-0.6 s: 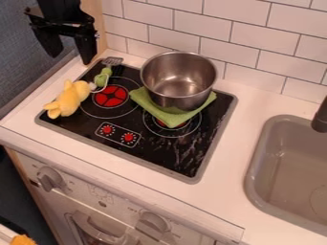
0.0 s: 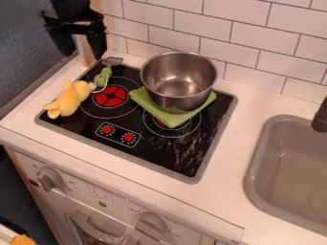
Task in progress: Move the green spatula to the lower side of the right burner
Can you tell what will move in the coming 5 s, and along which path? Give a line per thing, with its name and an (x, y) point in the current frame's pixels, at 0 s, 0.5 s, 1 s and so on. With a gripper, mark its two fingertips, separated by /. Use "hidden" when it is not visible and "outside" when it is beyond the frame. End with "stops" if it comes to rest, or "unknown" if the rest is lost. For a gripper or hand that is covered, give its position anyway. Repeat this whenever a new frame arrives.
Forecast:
green-handled spatula: (106, 72) (106, 72) (106, 72) (106, 72) (105, 72) (106, 67) (109, 40) (120, 37) (152, 59) (178, 110) (176, 142)
black robot gripper: (69, 55)/(99, 59) (77, 63)/(106, 66) (85, 71)/(113, 72) (91, 75)/(114, 75) (96, 76)/(112, 76) (98, 71)/(114, 71) (101, 45)/(120, 46) (110, 41)/(132, 42) (141, 59)/(166, 61) (167, 110)/(192, 115) (165, 141)/(189, 146)

